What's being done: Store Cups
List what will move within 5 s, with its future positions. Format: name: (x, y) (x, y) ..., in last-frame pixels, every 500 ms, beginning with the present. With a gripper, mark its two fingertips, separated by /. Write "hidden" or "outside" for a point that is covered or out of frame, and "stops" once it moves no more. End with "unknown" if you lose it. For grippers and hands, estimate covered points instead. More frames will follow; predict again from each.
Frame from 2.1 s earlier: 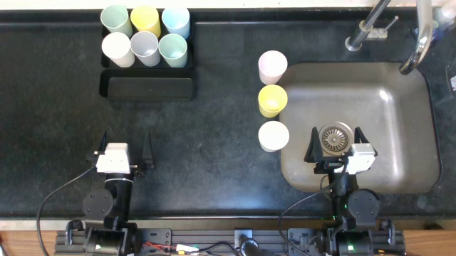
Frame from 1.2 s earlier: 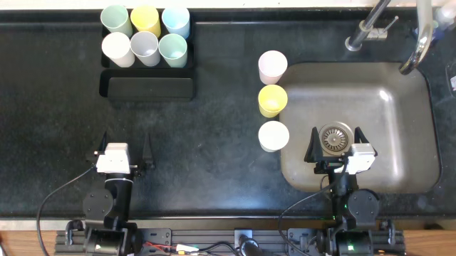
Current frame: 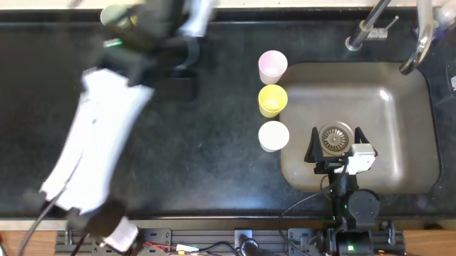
pink cup: (272, 68) (272, 68) (272, 68) (272, 68) (271, 68) (253, 68) (162, 68) (72, 68) (92, 70) (111, 73) (110, 74)
robot's left gripper: (190, 41)/(231, 53) (236, 63)/(273, 65) (241, 66)/(276, 62) (234, 69)/(267, 63) (235, 71)/(268, 64) (252, 69)/(253, 69) (204, 39)/(205, 39) (59, 83)/(60, 83) (94, 88)/(95, 88) stops

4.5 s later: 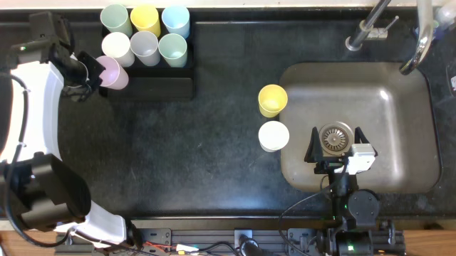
yellow cup: (272, 101) (272, 101) (272, 101) (272, 101) (272, 101) (272, 101) (272, 101) (271, 101) (267, 101) (241, 91) (133, 68)
robot's left gripper: (97, 84)/(97, 84) (96, 87)/(96, 86) (99, 88)/(99, 87) (87, 101)/(109, 74) (128, 68)/(162, 49) (236, 109)/(272, 105) (238, 113)/(273, 109) (235, 108)/(268, 102) (250, 105)/(256, 103) (223, 93)/(224, 93) (118, 79)/(119, 78)

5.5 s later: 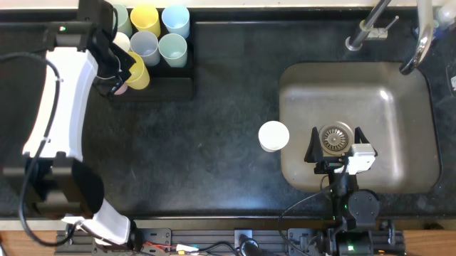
yellow cup: (133, 70) (138, 73) (140, 75) stops
robot's left gripper: (121, 82)/(122, 81) (127, 83)/(128, 82) (130, 85)/(131, 84) (131, 87)/(132, 86) (122, 102)/(142, 76) (129, 87)/(154, 59) (78, 134)/(120, 118) (94, 116)/(137, 117) (112, 130)/(151, 134) stops

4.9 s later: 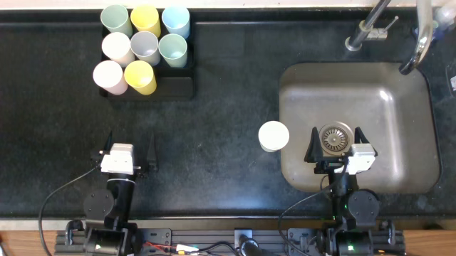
white cup: (274, 137) (274, 137) (274, 137) (274, 137) (274, 137) (273, 134) (271, 126) (229, 56) (172, 37) (173, 68) (176, 76)
robot's right gripper: (317, 129)/(358, 129) (317, 129)/(358, 129) (316, 132)/(357, 131) (291, 126)/(331, 114) (282, 136)/(311, 118) (280, 135)/(307, 116) (289, 127)/(290, 127) (241, 24)/(242, 24) (190, 36)/(190, 36) (187, 63)/(187, 63) (189, 70)/(189, 70)

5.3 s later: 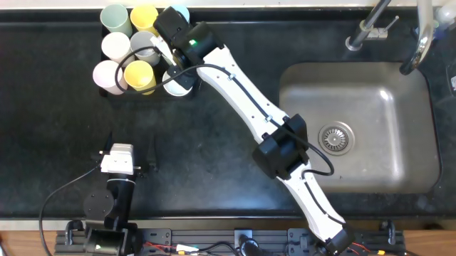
robot's right gripper: (191, 73)/(191, 73) (193, 76)/(193, 76) (179, 84)/(198, 56) (174, 45)/(200, 15) outside (326, 95)/(380, 94) (340, 122)/(387, 129) (334, 124)/(374, 134) (346, 125)/(386, 139) (341, 125)/(381, 137) (312, 130)/(351, 129)

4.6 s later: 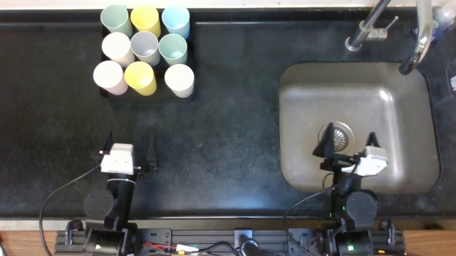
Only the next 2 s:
robot's right gripper: (332, 125)/(372, 134) (311, 130)/(350, 128) stops

